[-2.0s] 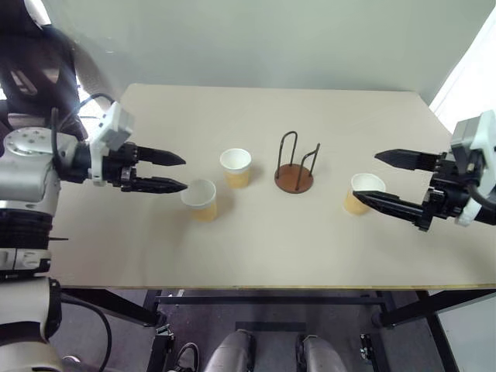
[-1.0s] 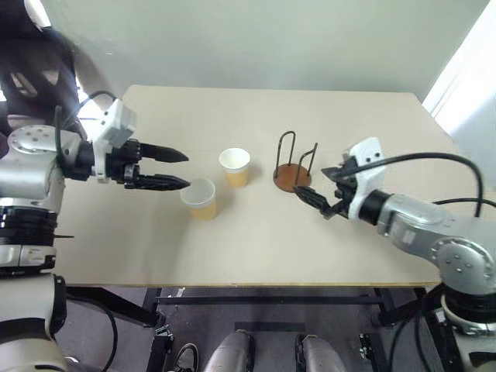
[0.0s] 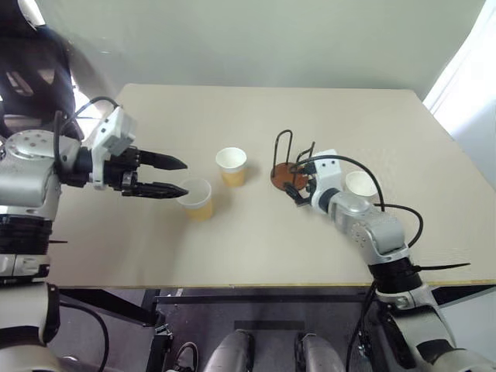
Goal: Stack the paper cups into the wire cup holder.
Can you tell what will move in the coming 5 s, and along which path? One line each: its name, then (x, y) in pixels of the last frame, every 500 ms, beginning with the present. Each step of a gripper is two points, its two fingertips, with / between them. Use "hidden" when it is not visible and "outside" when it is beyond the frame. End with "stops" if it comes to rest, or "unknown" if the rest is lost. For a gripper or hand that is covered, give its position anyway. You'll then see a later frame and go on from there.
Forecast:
wire cup holder with wooden base: (291, 163) (291, 163) (285, 172) (270, 217) (262, 229) stops
left gripper: (188, 167)/(189, 192) (186, 169)/(188, 195) (184, 170)/(186, 196) (190, 169)/(192, 194) (192, 168)/(194, 194) (192, 167)/(193, 193) (195, 164)/(195, 190) (198, 157)/(198, 184) (213, 173)/(211, 198) (210, 164)/(210, 191) (206, 152)/(210, 181)
right gripper: (301, 167)/(284, 184) (291, 153)/(269, 164) (281, 168)/(276, 172) (266, 215)/(263, 220) (260, 227)/(258, 234) (262, 225)/(260, 239) (281, 219)/(273, 257) (342, 207)/(336, 247) (370, 175)/(358, 208) (362, 180)/(352, 210) (350, 187)/(342, 213)

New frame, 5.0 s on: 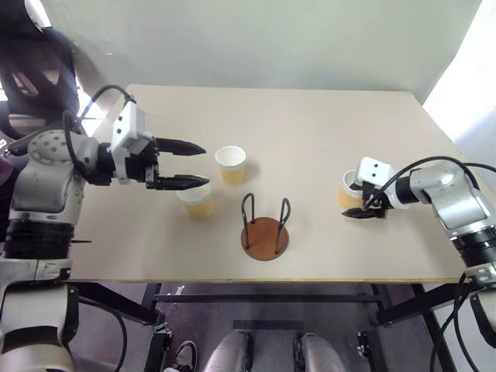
yellow and white paper cup: (357, 191) (353, 190) (305, 115) (268, 157) (265, 177) (264, 190) (260, 202) (258, 212) (263, 222) stops
left gripper: (206, 152)/(210, 181) (204, 147)/(209, 177) (193, 158)/(197, 186) (180, 170)/(181, 196) (171, 163)/(170, 184) (168, 174)/(167, 195) (169, 177)/(170, 201) (168, 175)/(171, 199) (169, 165)/(172, 190) (182, 173)/(181, 198) (192, 177)/(190, 199)
right gripper: (350, 187)/(342, 213) (349, 191)/(342, 200) (305, 122)/(288, 137) (267, 159)/(253, 171) (263, 177)/(251, 191) (264, 190)/(253, 203) (258, 203)/(249, 216) (255, 195)/(250, 213) (280, 166)/(272, 198) (322, 152)/(315, 194) (352, 143)/(343, 190)

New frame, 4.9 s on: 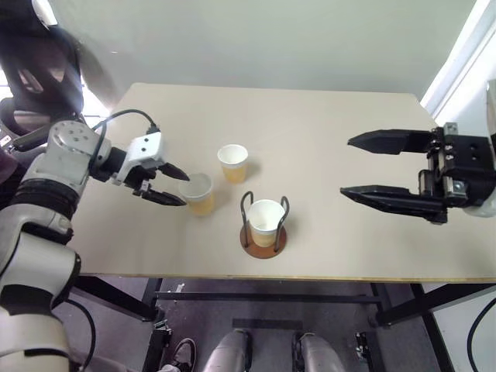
wire cup holder with wooden base: (263, 228) (267, 227) (270, 227) (274, 227) (276, 229) (279, 231) stops
yellow and white paper cup: (265, 222) (268, 222) (272, 222) (276, 223) (278, 224) (280, 226) (281, 226) stops
yellow and white paper cup: (198, 195) (207, 170) (217, 146) (252, 115) (267, 149) (281, 182) (287, 195) (288, 199) (284, 215) (284, 219) (286, 220)
yellow and white paper cup: (233, 164) (237, 163) (240, 162) (245, 162) (247, 164) (249, 165) stops
left gripper: (190, 180)/(187, 204) (201, 164)/(201, 181) (213, 148)/(215, 159) (246, 125)/(251, 133) (262, 156)/(263, 165) (277, 187)/(276, 198) (282, 199)/(281, 211) (284, 203)/(282, 214) (294, 198)/(271, 221) (274, 149)/(267, 176) (259, 143)/(259, 167)
right gripper: (347, 143)/(339, 190) (371, 147)/(358, 192) (395, 152)/(377, 193) (434, 154)/(410, 196) (440, 163)/(410, 206) (445, 172)/(410, 216) (442, 177)/(406, 221) (435, 183)/(400, 227) (434, 183)/(400, 227) (428, 181)/(396, 227) (424, 175)/(393, 222)

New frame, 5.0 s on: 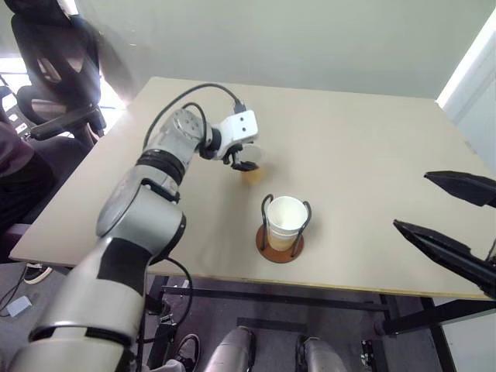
yellow and white paper cup: (253, 165) (253, 164) (253, 165) (266, 134) (278, 137) (281, 178) (283, 193) (284, 213) (283, 218) (282, 219) (279, 219)
left gripper: (259, 143)/(259, 167) (257, 157)/(255, 181) (257, 175)/(257, 184) (269, 149)/(272, 156) (276, 153)/(278, 164) (275, 182)/(275, 202) (276, 192)/(276, 215) (286, 207)/(268, 225) (267, 198)/(247, 218) (228, 181)/(220, 201) (189, 173)/(190, 194)
right gripper: (424, 175)/(393, 222) (419, 181)/(391, 226) (421, 181)/(390, 227) (426, 188)/(396, 234) (432, 193)/(401, 238) (433, 194)/(400, 240) (435, 192)/(401, 238) (436, 191)/(401, 237) (434, 187)/(403, 229) (431, 180)/(406, 215) (429, 174)/(410, 204)

